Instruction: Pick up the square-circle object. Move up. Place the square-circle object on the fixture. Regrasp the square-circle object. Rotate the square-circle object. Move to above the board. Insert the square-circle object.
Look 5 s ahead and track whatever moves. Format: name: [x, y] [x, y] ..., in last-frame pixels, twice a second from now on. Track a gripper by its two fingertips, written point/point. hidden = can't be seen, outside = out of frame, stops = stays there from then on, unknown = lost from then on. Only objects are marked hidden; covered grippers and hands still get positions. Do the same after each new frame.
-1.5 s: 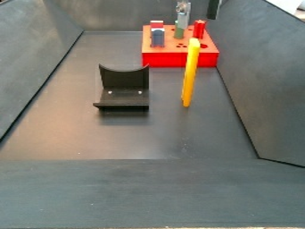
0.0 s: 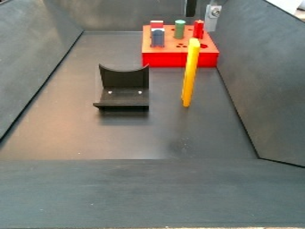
yellow two-pronged peg: [191, 72] [191, 72] [191, 72] [191, 72] [191, 72] [191, 72] [192, 66] [186, 39] [182, 14] [182, 0] hidden
gripper: [189, 16]/[207, 29] [184, 17]/[213, 28] [179, 18]/[218, 27] [177, 20]/[219, 25] [177, 21]/[218, 23] [176, 41]/[215, 41] [183, 56]/[200, 56] [177, 26]/[194, 27] outside outside outside

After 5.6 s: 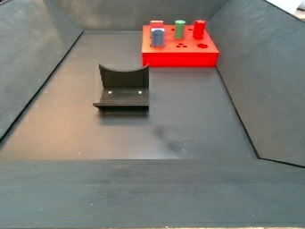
yellow two-pronged peg: hidden hidden hidden hidden [193, 3] [196, 4] [200, 6] [199, 8] [198, 8] [199, 8] [198, 11]

